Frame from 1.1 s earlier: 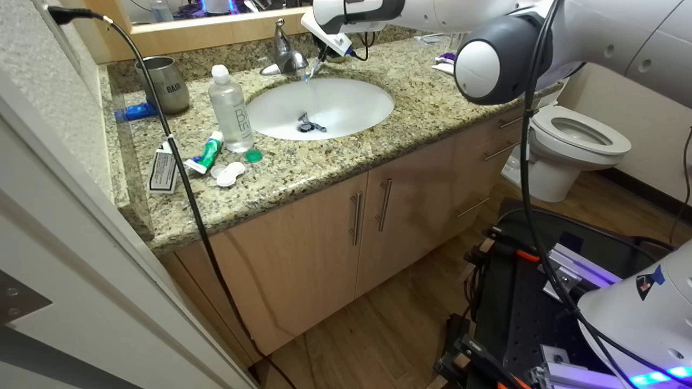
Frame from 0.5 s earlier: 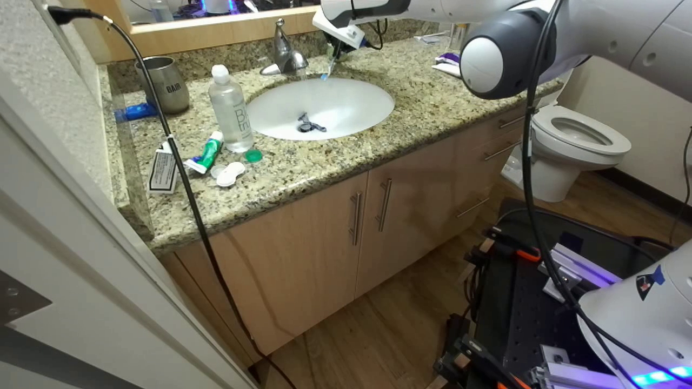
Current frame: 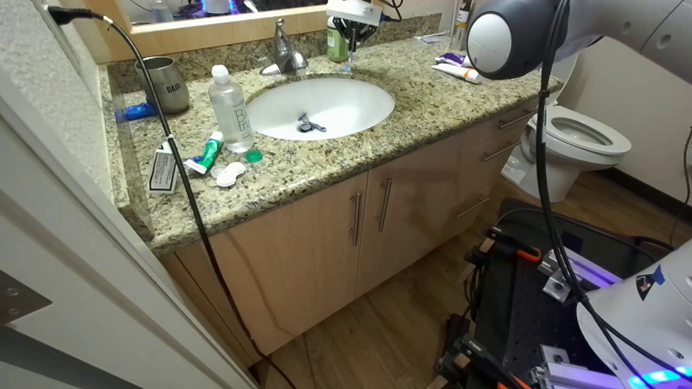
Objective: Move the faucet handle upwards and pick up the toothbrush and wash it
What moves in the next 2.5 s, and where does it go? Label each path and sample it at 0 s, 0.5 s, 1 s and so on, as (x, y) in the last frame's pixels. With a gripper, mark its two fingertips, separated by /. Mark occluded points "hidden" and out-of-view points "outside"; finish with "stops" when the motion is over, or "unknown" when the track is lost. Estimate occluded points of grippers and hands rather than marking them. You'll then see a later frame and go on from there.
blue toothbrush: (350, 55) (369, 41) (383, 41) (398, 42) (393, 56) (390, 62)
gripper: (354, 49)/(351, 49) (372, 37)/(369, 36) (405, 28)/(403, 27) (417, 38)/(415, 36) (411, 58)/(409, 56) (410, 58)/(403, 49)

